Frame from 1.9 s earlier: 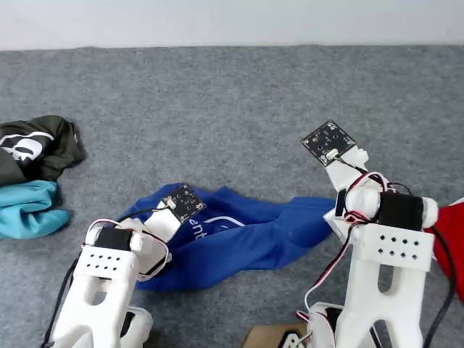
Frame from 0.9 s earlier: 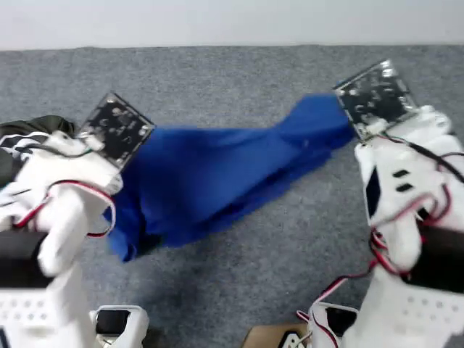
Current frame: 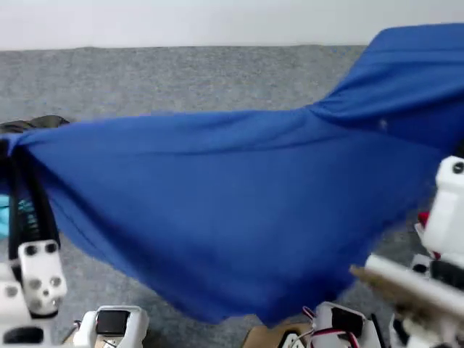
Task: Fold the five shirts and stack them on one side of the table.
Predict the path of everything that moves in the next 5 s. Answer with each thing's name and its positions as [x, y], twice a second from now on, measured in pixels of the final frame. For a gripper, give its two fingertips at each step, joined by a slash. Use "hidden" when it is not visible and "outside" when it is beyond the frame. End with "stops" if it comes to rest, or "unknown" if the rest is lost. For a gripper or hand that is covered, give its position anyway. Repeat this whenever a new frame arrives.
blue T-shirt: [257, 185] [263, 191] [253, 196] [239, 202] [231, 185] [243, 159] [248, 152] [250, 159] [255, 169] [257, 176] [257, 180]
left gripper: [14, 148]/[5, 144] [46, 181]/[36, 177] [82, 175]/[74, 171] [120, 159]/[114, 155] [127, 120]/[123, 117] [137, 91]/[133, 88] [147, 86]/[143, 83] [143, 103]/[137, 99] [144, 106]/[125, 94] [128, 111]/[104, 95] [112, 134]/[87, 118]
right gripper: [463, 86]/[463, 83] [462, 99]/[463, 95] [419, 100]/[422, 96] [365, 98]/[370, 95] [349, 78]/[353, 75] [353, 63]/[357, 59] [356, 62]/[360, 58] [358, 73]/[362, 69] [361, 82]/[366, 78] [360, 106]/[374, 95] [353, 132]/[375, 116]

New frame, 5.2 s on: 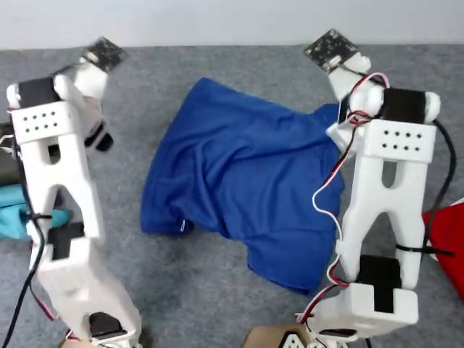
left gripper: [108, 147]/[83, 130] [130, 216]/[123, 186] [137, 222]/[132, 193] [144, 228]/[141, 199] [150, 233]/[149, 205] [150, 232]/[150, 210] [150, 235]/[149, 223] [150, 238]/[149, 232] [152, 236]/[151, 231] [154, 224]/[152, 219] [153, 211]/[151, 207]
right gripper: [349, 141]/[372, 124] [348, 166]/[370, 148] [350, 184]/[373, 168] [351, 202]/[375, 187] [352, 217]/[376, 203] [352, 217]/[376, 203] [352, 217]/[376, 203] [352, 217]/[376, 203] [352, 217]/[376, 203] [349, 226]/[373, 212] [329, 254]/[350, 238]

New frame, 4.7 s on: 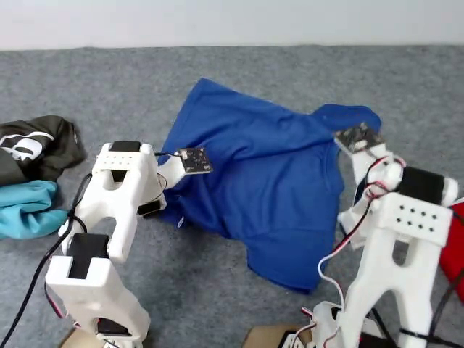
left gripper: [154, 216]/[152, 211] [153, 208]/[150, 204] stops
right gripper: [347, 235]/[370, 220] [317, 268]/[336, 250] [291, 278]/[307, 257] [297, 287]/[307, 263] [298, 291]/[303, 268] [293, 297]/[295, 273] [297, 291]/[300, 269] [303, 283]/[307, 262] [308, 281]/[312, 264] [311, 282]/[314, 270] [311, 281]/[314, 273]

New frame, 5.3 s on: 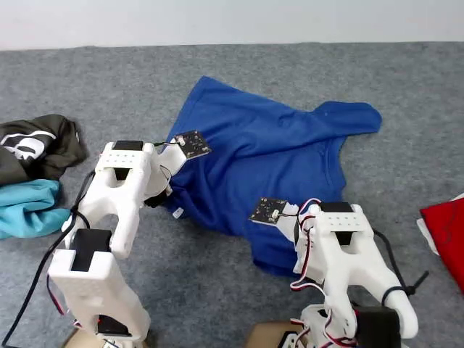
blue T-shirt: [261, 175] [262, 159] [262, 132] [259, 128] [263, 158] [256, 181] [261, 178] [270, 196] [272, 231] [268, 225] [254, 207]
left gripper: [155, 206]/[152, 202] [150, 171]/[147, 167] [140, 98]/[135, 94] [114, 56]/[106, 51] [54, 52]/[43, 41] [12, 66]/[7, 54] [12, 85]/[5, 75] [40, 134]/[29, 125] [38, 172]/[27, 164] [63, 160]/[53, 154] [109, 138]/[103, 133]
right gripper: [312, 280]/[314, 275] [329, 227]/[332, 222] [377, 150]/[382, 146] [435, 101]/[440, 96] [456, 117]/[457, 112] [463, 141]/[463, 136] [463, 126]/[463, 122] [463, 133]/[463, 129] [463, 166]/[463, 162] [452, 123]/[457, 118] [407, 82]/[414, 77]

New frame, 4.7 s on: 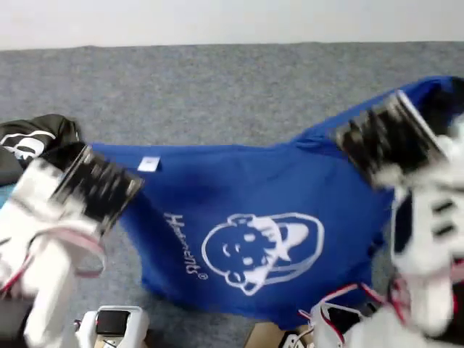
blue T-shirt: [265, 214] [246, 203] [241, 184] [239, 170] [242, 165] [243, 170] [243, 182] [246, 191] [248, 195] stops
left gripper: [86, 149]/[78, 144] [125, 130]/[119, 126] [131, 106]/[126, 102] [135, 94]/[131, 90] [137, 102]/[133, 98] [138, 128]/[134, 124] [137, 166]/[135, 161] [137, 179]/[135, 174] [139, 190]/[137, 185] [143, 206]/[138, 184] [126, 188]/[120, 165]
right gripper: [444, 87]/[453, 81] [382, 78]/[389, 74] [362, 65]/[368, 61] [346, 59]/[350, 56] [334, 67]/[338, 63] [332, 96]/[335, 91] [334, 140]/[337, 135] [334, 190]/[337, 185] [328, 233]/[331, 228] [327, 259]/[336, 245] [328, 263]/[340, 243]

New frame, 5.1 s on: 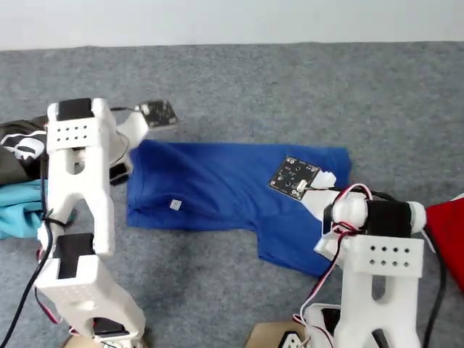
left gripper: [122, 183]/[116, 160] [150, 199]/[143, 177] [152, 198]/[148, 187] [148, 193]/[146, 188] [145, 210]/[144, 205] [142, 220]/[141, 215] [134, 200]/[132, 194] [135, 192]/[132, 185] [138, 187]/[135, 180] [181, 185]/[178, 177] [258, 204]/[259, 197]
right gripper: [328, 263]/[341, 241] [331, 256]/[349, 237] [346, 247]/[368, 233] [349, 245]/[372, 233] [349, 245]/[372, 233] [349, 245]/[372, 233] [349, 245]/[372, 233] [350, 246]/[372, 234] [351, 247]/[373, 235] [362, 260]/[379, 253] [384, 278]/[394, 276]

